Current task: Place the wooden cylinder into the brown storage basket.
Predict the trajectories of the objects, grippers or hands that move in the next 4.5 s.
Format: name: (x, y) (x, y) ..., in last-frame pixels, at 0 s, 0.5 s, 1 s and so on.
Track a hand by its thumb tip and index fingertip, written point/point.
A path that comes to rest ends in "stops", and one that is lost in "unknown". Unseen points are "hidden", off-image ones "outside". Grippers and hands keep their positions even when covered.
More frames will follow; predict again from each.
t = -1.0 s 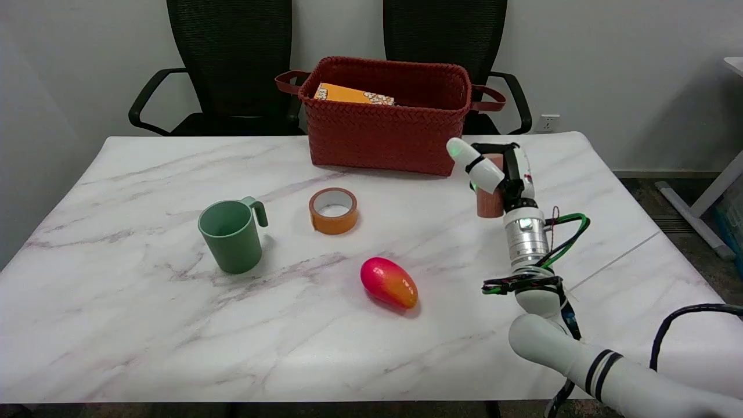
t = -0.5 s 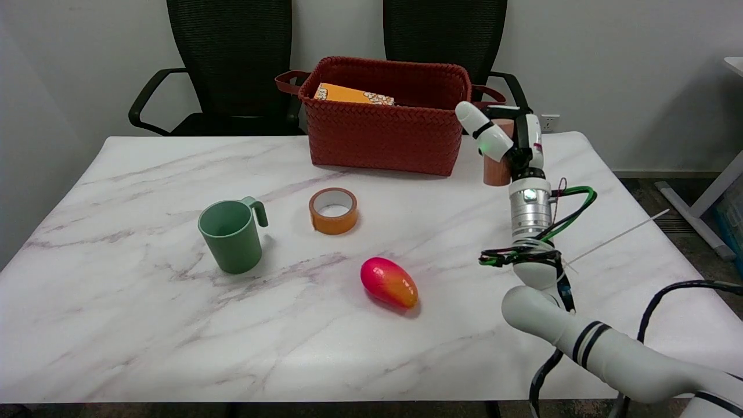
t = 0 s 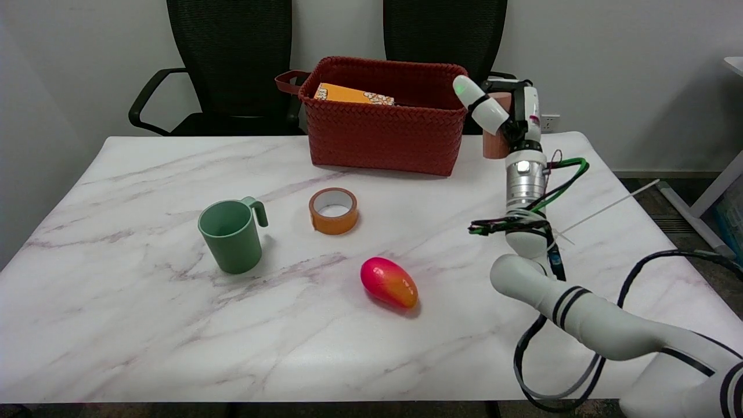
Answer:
brown wooden cylinder: (497, 125) (485, 94) (456, 67) (427, 54) (416, 56) hidden hidden hidden hidden hidden
five-fingered robot hand: (460, 82)/(482, 87) (447, 49)/(471, 57) (412, 28)/(440, 32) (376, 29)/(407, 25) (370, 43)/(399, 26) (388, 52)/(408, 18) (405, 62)/(416, 10) (425, 64)/(434, 5) (447, 57)/(467, 3) (486, 58)/(512, 2)

